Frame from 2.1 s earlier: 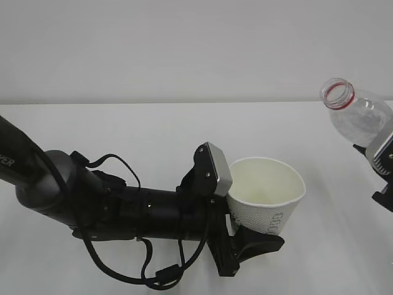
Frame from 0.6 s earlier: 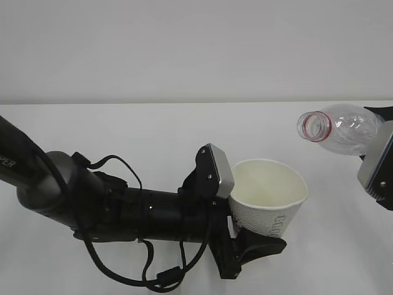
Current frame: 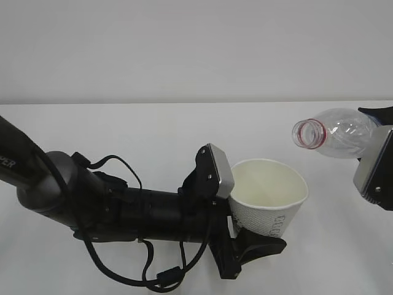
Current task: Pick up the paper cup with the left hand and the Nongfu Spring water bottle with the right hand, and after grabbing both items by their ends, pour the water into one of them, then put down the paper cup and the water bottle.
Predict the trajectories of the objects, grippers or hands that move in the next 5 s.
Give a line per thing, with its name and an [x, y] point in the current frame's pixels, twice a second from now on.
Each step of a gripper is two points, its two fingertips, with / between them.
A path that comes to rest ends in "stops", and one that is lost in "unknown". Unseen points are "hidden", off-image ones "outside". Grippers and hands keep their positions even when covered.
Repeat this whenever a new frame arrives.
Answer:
clear plastic water bottle: [359, 132] [359, 127] [358, 128] [358, 126] stops
robot's right gripper: [351, 141]/[362, 113] [351, 133]/[362, 105] [352, 133]/[362, 104] [353, 129]/[363, 100] [354, 127]/[363, 98] [354, 125]/[363, 97] stops

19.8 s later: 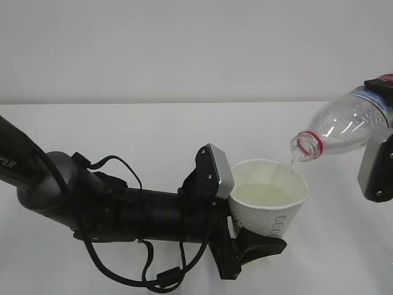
clear plastic water bottle: [360, 115] [360, 115] [360, 115] [360, 115] [361, 112] [366, 107] [374, 98] [381, 89] [384, 88] [376, 102] [370, 116]
robot's right gripper: [363, 114]/[370, 86] [363, 113]/[370, 85] [363, 113]/[370, 85] [363, 113]/[370, 85] [362, 113]/[371, 85] [360, 113]/[373, 85] [358, 106]/[377, 79] [357, 97]/[385, 76] [371, 87]/outside [356, 112]/[382, 107] [344, 127]/[368, 126]

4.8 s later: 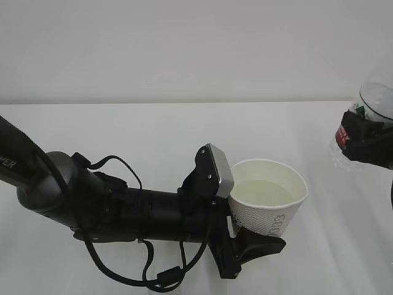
clear plastic water bottle: [371, 112] [367, 124] [363, 129] [359, 114] [357, 120] [357, 132] [357, 134] [354, 136] [356, 140] [359, 153] [359, 153]
robot's right gripper: [347, 121]/[372, 119] [339, 134]/[363, 132] [335, 144]/[359, 143] [331, 124]/[354, 123] [326, 130]/[348, 130] [328, 146]/[350, 145] [326, 149]/[353, 148] [323, 146]/[357, 145] [324, 160]/[357, 159] [331, 170]/[366, 168] [331, 170]/[367, 169]

